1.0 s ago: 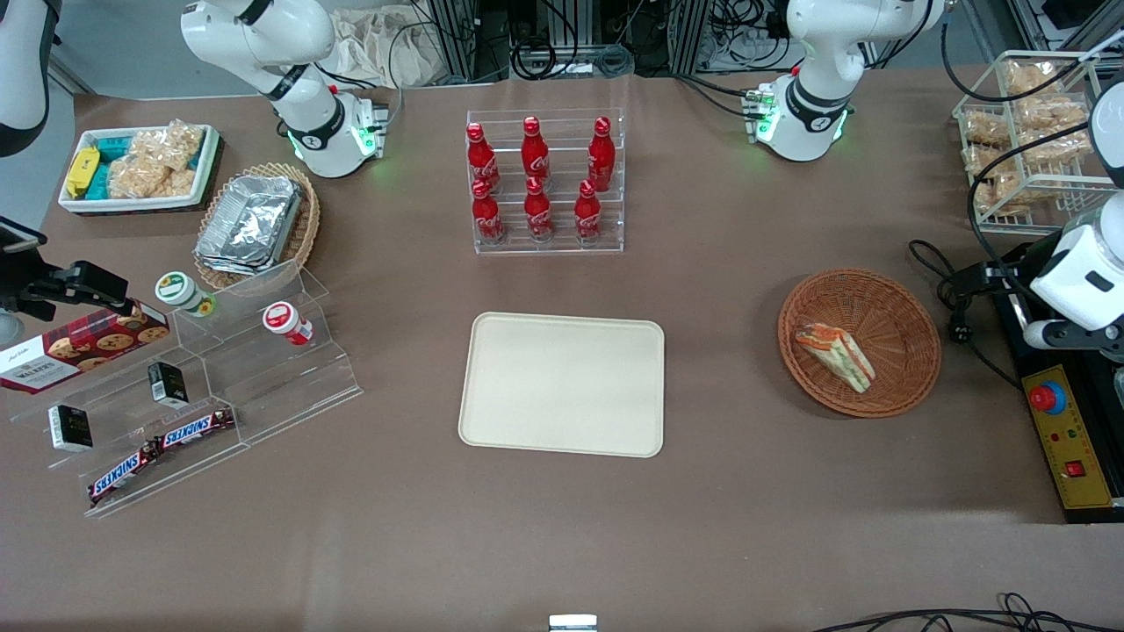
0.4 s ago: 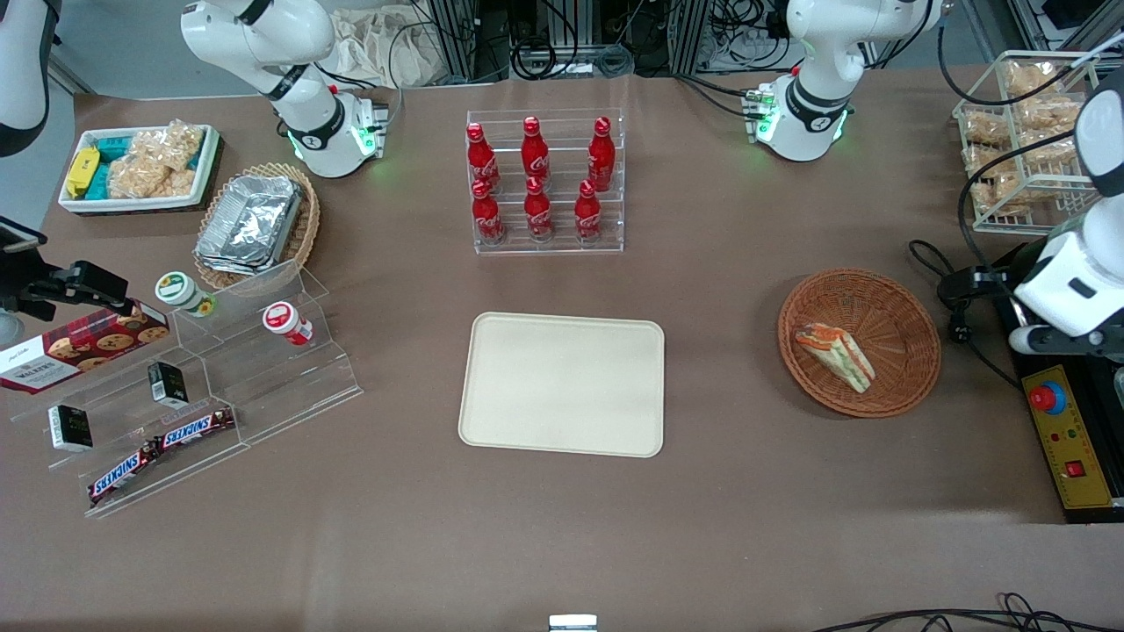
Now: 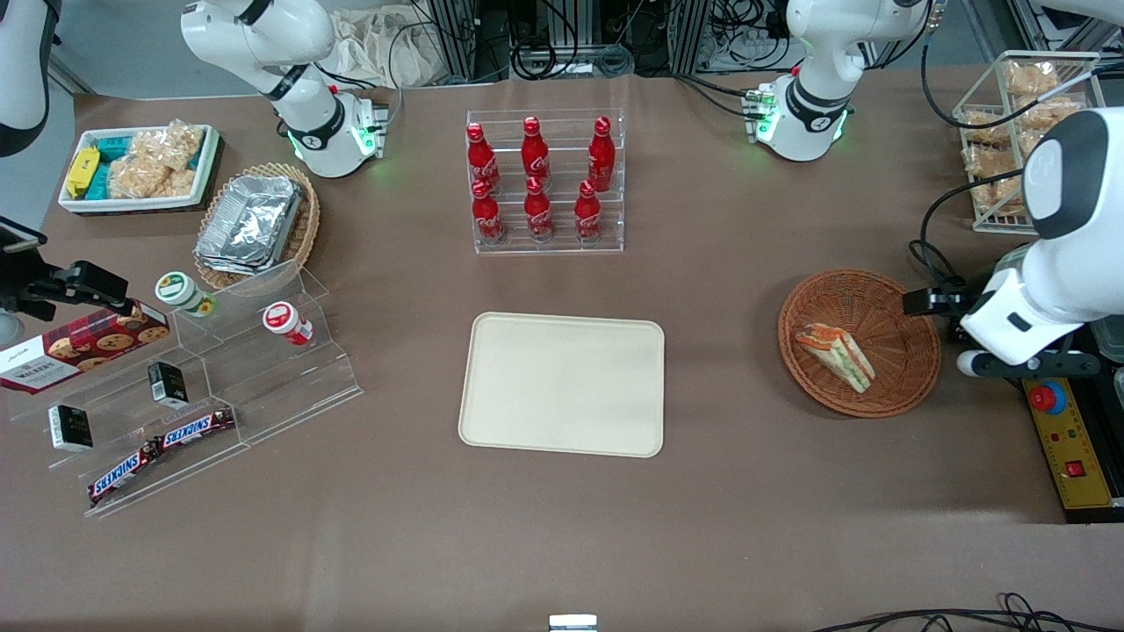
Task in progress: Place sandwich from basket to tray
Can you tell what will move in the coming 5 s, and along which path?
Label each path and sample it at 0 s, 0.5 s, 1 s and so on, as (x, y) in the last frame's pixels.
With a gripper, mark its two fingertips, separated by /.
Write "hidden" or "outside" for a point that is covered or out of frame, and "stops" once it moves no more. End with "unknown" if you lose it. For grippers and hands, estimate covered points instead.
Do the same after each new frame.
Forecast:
wrapped triangular sandwich: (836, 356) (836, 356) (836, 356) (836, 356) (836, 356) (838, 355) (861, 335) (867, 304) (800, 328) (727, 357) (654, 385)
gripper: (911, 313)/(977, 312) (873, 347)/(926, 327) (846, 360)/(886, 333) (839, 371)/(873, 343) (832, 369)/(863, 343) (839, 363)/(852, 350) (862, 344)/(868, 339) (875, 303)/(883, 299) (770, 313)/(779, 312) (684, 364)/(692, 364) (641, 376)/(649, 377)

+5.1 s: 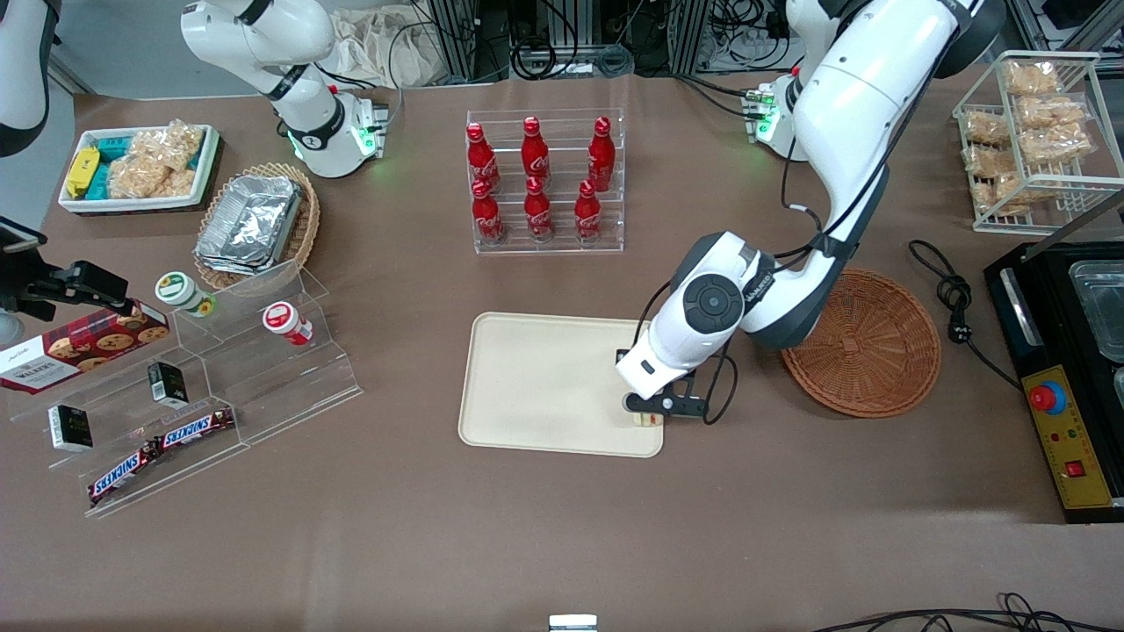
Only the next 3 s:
gripper: (640, 378)/(647, 379) (633, 383)/(642, 383) (626, 379)/(659, 376) (678, 359)/(733, 355) (802, 306)/(868, 309) (867, 284)/(939, 280) (899, 285)/(971, 277)

